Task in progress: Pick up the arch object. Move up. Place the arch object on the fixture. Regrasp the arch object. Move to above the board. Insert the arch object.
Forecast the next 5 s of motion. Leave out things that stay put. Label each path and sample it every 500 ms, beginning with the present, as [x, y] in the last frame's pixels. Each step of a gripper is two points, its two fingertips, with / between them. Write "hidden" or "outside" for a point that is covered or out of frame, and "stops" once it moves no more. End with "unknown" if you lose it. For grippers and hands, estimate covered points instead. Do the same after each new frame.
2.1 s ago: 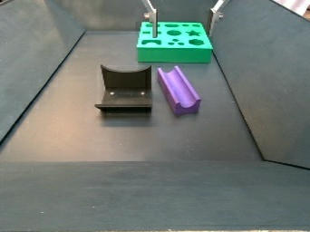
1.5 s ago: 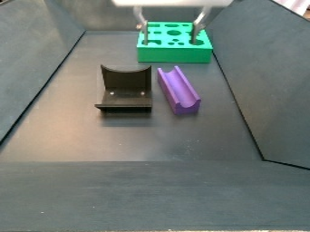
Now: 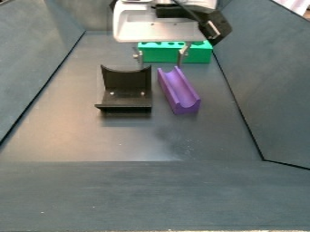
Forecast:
purple arch block: [178, 91] [179, 91] [180, 91] [183, 91] [183, 89] [181, 89] [182, 87] [183, 72] [186, 53] [190, 30] [176, 29]
gripper: [142, 68]/[175, 67] [150, 69]/[181, 68] [160, 82]/[189, 79] [160, 81]/[188, 78] [168, 80]/[180, 79] [166, 79]/[178, 78] [165, 78]/[177, 77] [165, 63]/[179, 62] [165, 46]/[180, 46] [167, 25]/[182, 25] [164, 24]/[181, 25]

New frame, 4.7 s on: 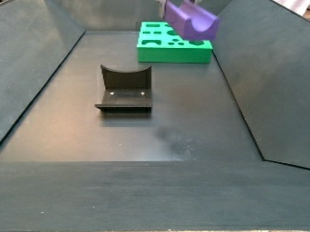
purple arch block: [191, 20] [166, 36] [145, 41] [126, 46] [117, 33] [122, 35] [127, 35] [129, 36] [128, 53] [126, 72] [125, 72]
gripper: [168, 15]/[183, 15] [159, 28]/[177, 29] [145, 34]/[163, 35] [130, 35]/[148, 36] [117, 19]/[135, 21] [118, 15]/[135, 17] [118, 12]/[136, 13] [119, 13]/[136, 12] [121, 39]/[137, 39] [120, 53]/[135, 53] [114, 53]/[142, 54]

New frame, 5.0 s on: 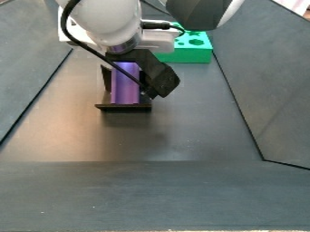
gripper: [114, 53]/[142, 54] [107, 33]/[143, 34] [103, 7]/[142, 8] outside outside outside outside outside outside outside [103, 18]/[142, 15]

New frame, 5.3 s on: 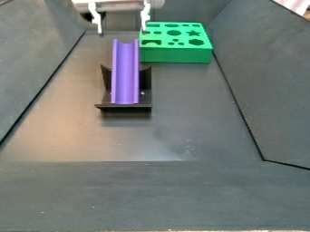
purple arch block: [125, 72] [125, 69] [124, 61] [124, 37] [124, 14] [130, 3] [136, 0] hidden hidden hidden [160, 4]
gripper: [105, 35]/[142, 33] [109, 57]/[143, 55] [118, 46]/[133, 46] [117, 16]/[134, 17] outside outside outside outside outside outside outside

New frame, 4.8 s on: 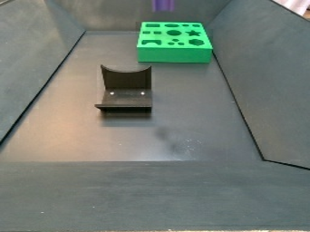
purple arch block: [163, 2] [155, 7] [146, 12] [149, 15] [153, 17] [155, 18] [151, 19] stops
gripper: outside outside outside outside outside outside outside/[157, 1] [144, 0]/[157, 1] [144, 0]/[157, 1] [146, 0]/[159, 1] [147, 2]/[159, 3]

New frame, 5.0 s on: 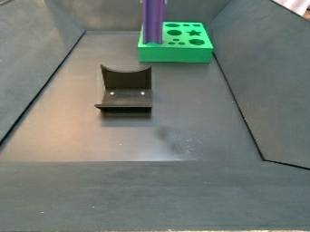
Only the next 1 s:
purple arch block: [153, 19] [151, 27] [149, 31]
gripper: [147, 2]/[159, 3] [147, 17]/[159, 18] [143, 22]/[156, 23]

